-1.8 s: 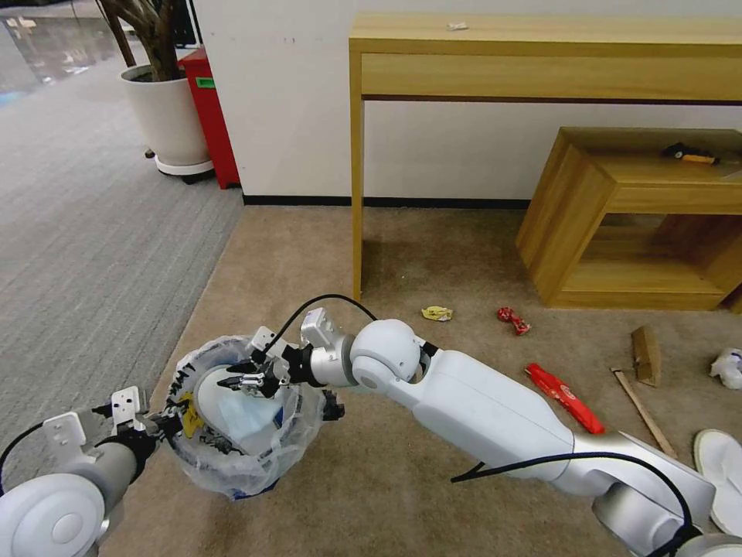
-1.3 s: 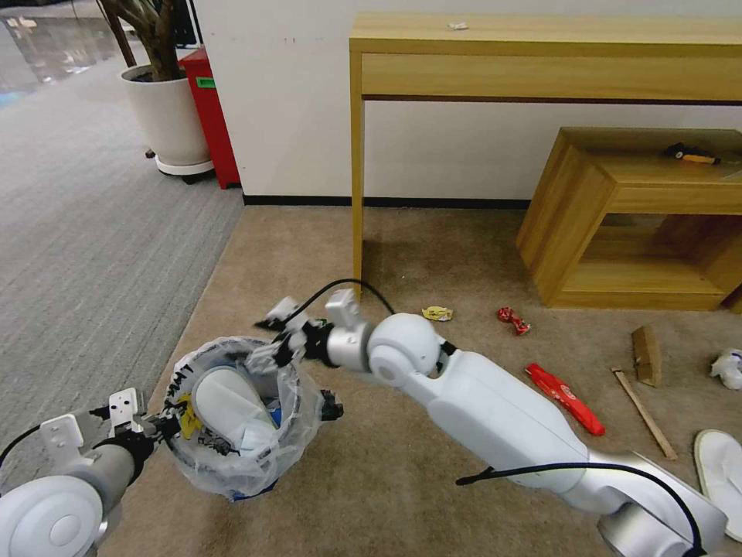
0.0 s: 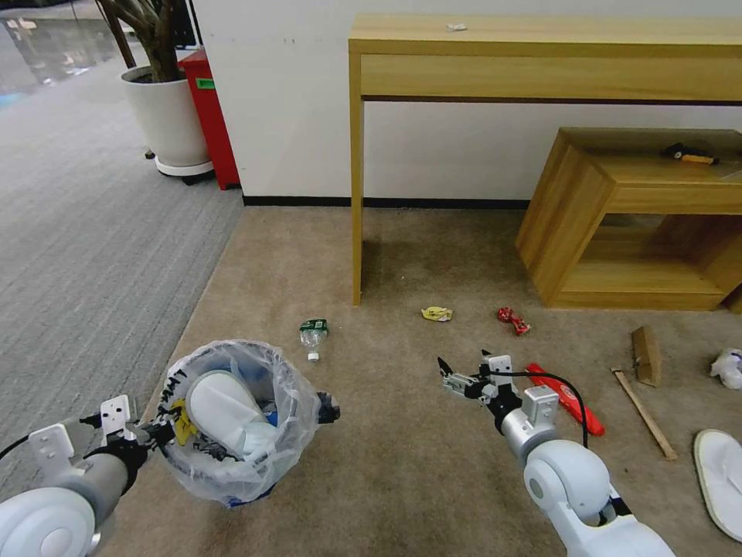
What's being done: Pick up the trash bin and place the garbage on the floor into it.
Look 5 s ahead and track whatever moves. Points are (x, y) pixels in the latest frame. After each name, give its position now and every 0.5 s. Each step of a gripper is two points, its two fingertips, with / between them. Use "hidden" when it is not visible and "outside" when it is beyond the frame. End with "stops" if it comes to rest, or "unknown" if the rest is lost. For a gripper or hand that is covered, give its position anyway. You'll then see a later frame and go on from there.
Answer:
trash bin with plastic liner: (240, 422) (240, 426) (239, 427) (241, 427) (243, 428) (236, 435) (197, 461) (181, 474) (179, 478) (185, 479) (192, 473)
light blue face mask: (259, 439) (259, 443) (257, 443) (259, 443) (261, 445) (254, 452) (219, 476) (204, 489) (203, 493) (209, 495) (215, 489)
long red wrapper: (565, 398) (565, 398) (564, 398) (534, 397) (494, 397) (459, 397) (439, 397) (431, 397) (431, 397) (430, 395) (426, 384)
thin brown stick: (645, 413) (645, 413) (644, 413) (612, 413) (570, 413) (534, 413) (514, 412) (507, 412) stops
white slipper: (728, 485) (728, 485) (726, 485) (687, 484) (640, 484) (600, 484) (577, 483) (568, 483) stops
crushed red paper cup: hidden hidden hidden hidden hidden (728, 427) (707, 427) (698, 427) stops
robot's left gripper: (178, 412)/(179, 412) (177, 415)/(177, 415) (176, 415)/(176, 415) (179, 415)/(179, 415) (180, 416)/(180, 416) (176, 419)/(176, 419) (131, 447)/(132, 447) (110, 465)/(110, 465) (109, 474)/(109, 474) (118, 475)/(118, 475) (121, 470)/(122, 470)
robot's right gripper: (484, 352)/(440, 359) (477, 351)/(432, 358) (478, 355)/(434, 362) (485, 360)/(441, 366) (492, 364)/(448, 369) (507, 372)/(463, 378) (512, 381)/(471, 388) (487, 394)/(453, 404) (461, 407)/(432, 416) (452, 411)/(440, 415) (448, 409)/(447, 409)

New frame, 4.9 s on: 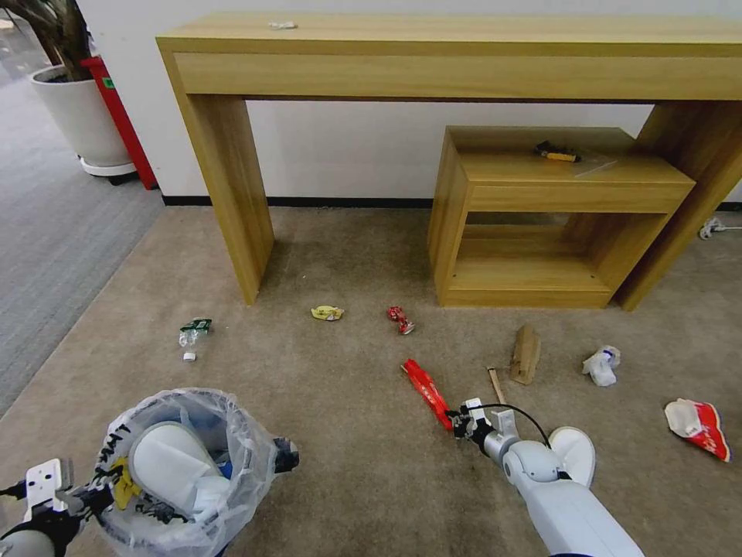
trash bin with plastic liner: (188, 478) (211, 450) (239, 423) (283, 396) (303, 382) (297, 383) (261, 397) (220, 428) (195, 458) (205, 458) (209, 457)
light blue face mask: (211, 494) (230, 468) (253, 442) (293, 415) (311, 403) (305, 407) (271, 423) (234, 453) (212, 480) (224, 480) (227, 479)
long red wrapper: (429, 395) (415, 343) (386, 300) (297, 290) (259, 303) (266, 348) (239, 383) (196, 415) (168, 444) (181, 443) (185, 441)
robot's left gripper: (120, 472)/(120, 472) (138, 448)/(138, 448) (191, 398)/(191, 398) (243, 374)/(244, 374) (252, 360)/(252, 360) (249, 357)/(250, 357) (196, 379)/(196, 379) (146, 424)/(146, 424) (127, 446)/(127, 446) (145, 442)/(146, 442) (148, 440)/(149, 440)
robot's right gripper: (447, 411)/(447, 411) (453, 376)/(453, 376) (403, 305)/(403, 305) (320, 296)/(320, 296) (301, 326)/(301, 326) (314, 332)/(298, 347) (399, 308)/(363, 330) (502, 341)/(465, 351) (534, 410)/(502, 410) (529, 425)/(508, 423) (512, 423)/(497, 422)

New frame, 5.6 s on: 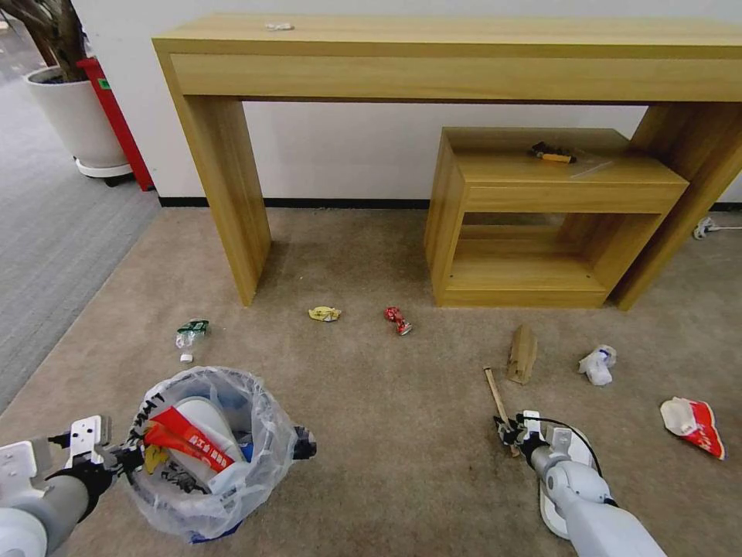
trash bin with plastic liner: (212, 454) (226, 445) (245, 426) (269, 408) (300, 396) (322, 382) (311, 376) (272, 388) (217, 432) (219, 447) (235, 459)
light blue face mask: (230, 477) (243, 468) (259, 449) (279, 434) (306, 423) (328, 408) (315, 404) (278, 417) (231, 461) (235, 475) (249, 486)
long red wrapper: (188, 439) (202, 430) (222, 412) (247, 396) (278, 383) (300, 368) (289, 363) (252, 375) (198, 418) (198, 431) (213, 441)
thin brown stick: (502, 412) (505, 410) (501, 373) (438, 300) (341, 270) (292, 291) (304, 349) (264, 362) (213, 405) (212, 417) (229, 428)
white slipper: (565, 483) (567, 483) (568, 483) (568, 483) (568, 483) (568, 483) (568, 483) (568, 483) (568, 483) (568, 483) (537, 484)
crushed red paper cup: (693, 426) (697, 427) (698, 427) (698, 427) (698, 427) (698, 427) (698, 427) (698, 427) (698, 427) (698, 427) (669, 428)
robot's left gripper: (151, 438)/(151, 438) (165, 430)/(165, 430) (190, 408)/(190, 408) (203, 387)/(204, 387) (260, 364)/(260, 364) (272, 358)/(272, 358) (259, 352)/(260, 352) (222, 364)/(223, 364) (163, 412)/(163, 412) (162, 427)/(162, 427) (180, 432)/(180, 432)
robot's right gripper: (505, 424)/(494, 422) (504, 426)/(504, 426) (510, 389)/(510, 389) (436, 300)/(436, 301) (329, 277)/(329, 277) (307, 315)/(307, 315) (322, 318)/(304, 332) (416, 299)/(378, 320) (538, 359)/(492, 367) (582, 400)/(531, 402) (607, 424)/(554, 422)

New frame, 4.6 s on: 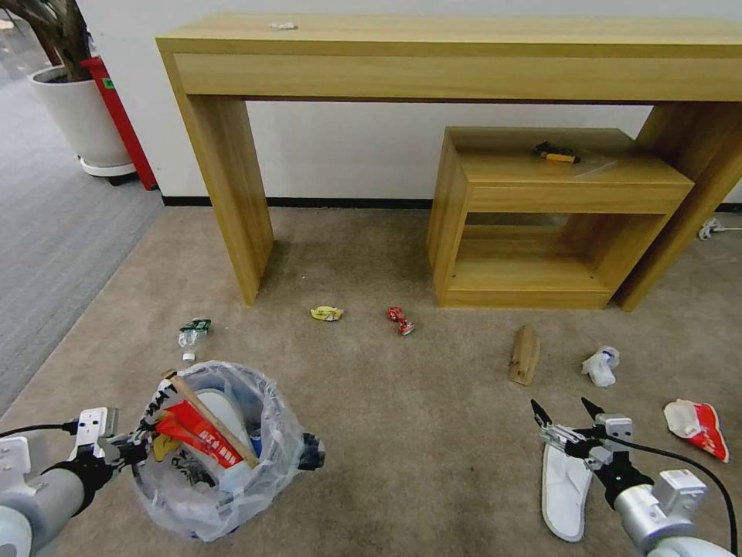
trash bin with plastic liner: (219, 450) (239, 461) (247, 464) (252, 463) (258, 458) (266, 436) (274, 414) (295, 405) (320, 398) (344, 392) (328, 387)
light blue face mask: (235, 478) (253, 489) (260, 491) (264, 490) (269, 485) (277, 464) (284, 442) (303, 433) (325, 426) (348, 420) hidden
long red wrapper: (198, 434) (217, 443) (225, 446) (230, 445) (236, 440) (243, 419) (251, 399) (274, 390) (300, 384) (326, 378) hidden
thin brown stick: (212, 419) (233, 431) (242, 435) (247, 434) (253, 429) (260, 408) (268, 388) (289, 378) (313, 371) (337, 364) hidden
white slipper: (568, 483) (529, 484) (499, 484) (499, 484) (502, 478) (512, 447) (523, 416) (458, 376) (374, 334) (290, 292) (293, 327)
crushed red paper cup: (698, 427) (662, 428) (635, 428) stops
robot's left gripper: (165, 426)/(165, 426) (183, 433)/(183, 433) (190, 434)/(190, 434) (197, 434)/(198, 434) (200, 432)/(200, 432) (202, 427)/(202, 427) (219, 389)/(219, 389) (240, 381)/(240, 381) (292, 360)/(292, 360) (296, 360)/(296, 360) (289, 355)/(289, 355)
robot's right gripper: (586, 402)/(535, 403) (611, 431)/(558, 429) (586, 467)/(539, 459) (532, 467)/(497, 458) (512, 471)/(492, 464) (505, 470)/(504, 470) (528, 416)/(528, 416) (469, 307)/(469, 307) (357, 274)/(357, 274) (295, 290)/(295, 290) (305, 322)/(303, 323)

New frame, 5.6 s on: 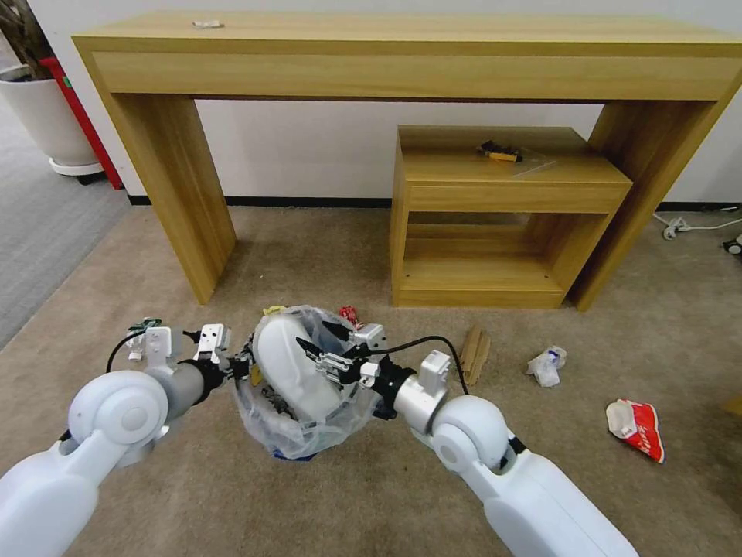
trash bin with plastic liner: (308, 382) (277, 400) (249, 433) (228, 465) (228, 472) (238, 474) (247, 476) (257, 475) (268, 472) (275, 468) (279, 464)
thin brown stick: hidden hidden (249, 408) (230, 440) (230, 447) (239, 450) (248, 453) (258, 452) (269, 449) (276, 444) (279, 438)
white slipper: (297, 369) (265, 387) (236, 419) (216, 450) (217, 459) (227, 462) (236, 466) (245, 464) (255, 461) (262, 457) (267, 451)
crushed red paper cup: (635, 428) (635, 428) (635, 428) (635, 428) (626, 428) (591, 428) (543, 428) (530, 428) (526, 428) stops
robot's left gripper: (258, 357)/(258, 357) (225, 380)/(226, 380) (198, 405)/(199, 405) (169, 442)/(170, 442) (174, 446)/(174, 446) (185, 448)/(185, 448) (193, 452)/(193, 452) (201, 451)/(201, 451) (214, 444)/(214, 444) (221, 439)/(221, 439) (225, 435)/(225, 435)
robot's right gripper: (330, 323)/(302, 341) (434, 300)/(392, 318) (544, 344)/(496, 350) (594, 379)/(542, 379) (595, 388)/(542, 387) (596, 394)/(543, 393) (607, 415)/(557, 410) (558, 424)/(517, 412) (547, 427)/(517, 418) (534, 420)/(516, 415) (524, 420)/(524, 420)

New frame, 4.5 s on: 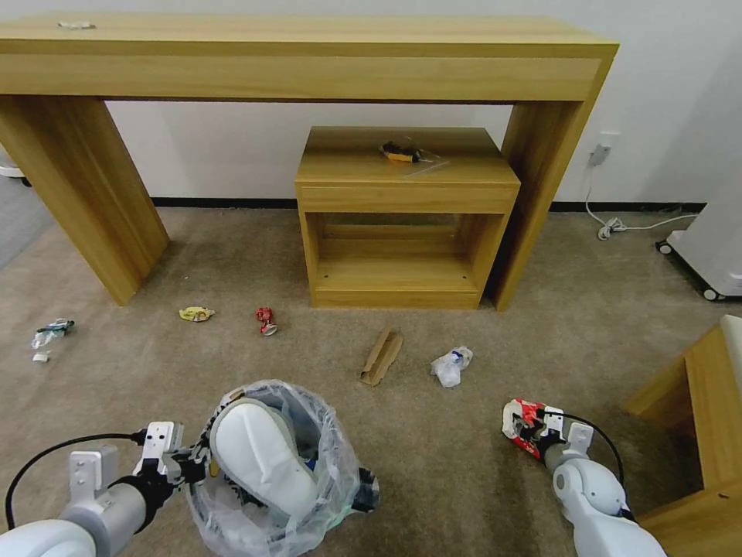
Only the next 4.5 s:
trash bin with plastic liner: (275, 468) (279, 464) (278, 422) (293, 405) (334, 389) (369, 374) (359, 372) (331, 377) (272, 392) (240, 447)
thin brown stick: (276, 444) (279, 438) (278, 397) hidden hidden hidden hidden hidden hidden hidden
white slipper: (262, 457) (267, 451) (267, 408) (282, 392) (322, 376) (358, 360) (349, 357) (316, 361) (260, 378) (229, 430)
crushed red paper cup: (526, 428) (525, 425) (525, 393) (483, 313) (416, 305) (360, 320) (357, 350) (328, 385) (270, 403) (240, 459)
robot's left gripper: (221, 439)/(221, 439) (225, 435)/(225, 435) (226, 390)/(226, 390) (237, 372)/(237, 372) (296, 351)/(296, 351) (323, 345)/(323, 345) (318, 341)/(318, 341) (274, 352)/(274, 352) (228, 361)/(228, 361) (192, 410)/(193, 410)
robot's right gripper: (534, 420)/(516, 415) (524, 420)/(524, 420) (533, 394)/(533, 394) (498, 312)/(497, 312) (416, 286)/(416, 286) (373, 328)/(372, 328) (377, 344)/(369, 349) (443, 301)/(410, 312) (526, 337)/(486, 337) (500, 365)/(467, 358)

